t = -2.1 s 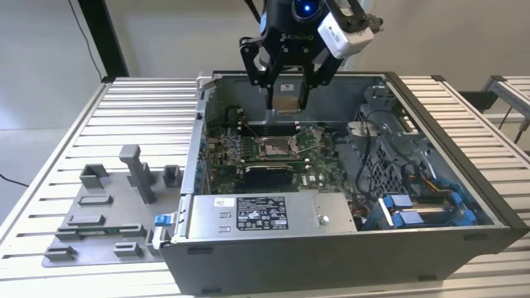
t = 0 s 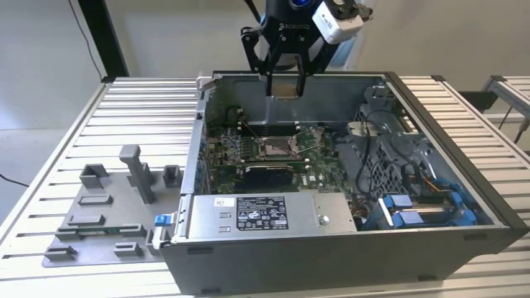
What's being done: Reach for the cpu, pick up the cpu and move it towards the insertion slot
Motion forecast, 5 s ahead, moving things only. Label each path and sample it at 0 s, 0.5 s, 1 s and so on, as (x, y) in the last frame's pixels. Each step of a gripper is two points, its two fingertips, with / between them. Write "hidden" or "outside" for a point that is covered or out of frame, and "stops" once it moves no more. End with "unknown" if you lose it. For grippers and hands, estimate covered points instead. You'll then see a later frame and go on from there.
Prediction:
square metallic CPU: (284, 91) (284, 88) (283, 86) (282, 83) (282, 81) (282, 79) (282, 78) (282, 76) (283, 74) stops
gripper: (287, 93)/(287, 93) (287, 91)/(287, 91) (286, 88)/(286, 88) (286, 86)/(286, 86) (285, 84)/(285, 84) (285, 82)/(285, 82) (284, 81)/(284, 81) (284, 79)/(284, 79) (286, 76)/(286, 76) stops

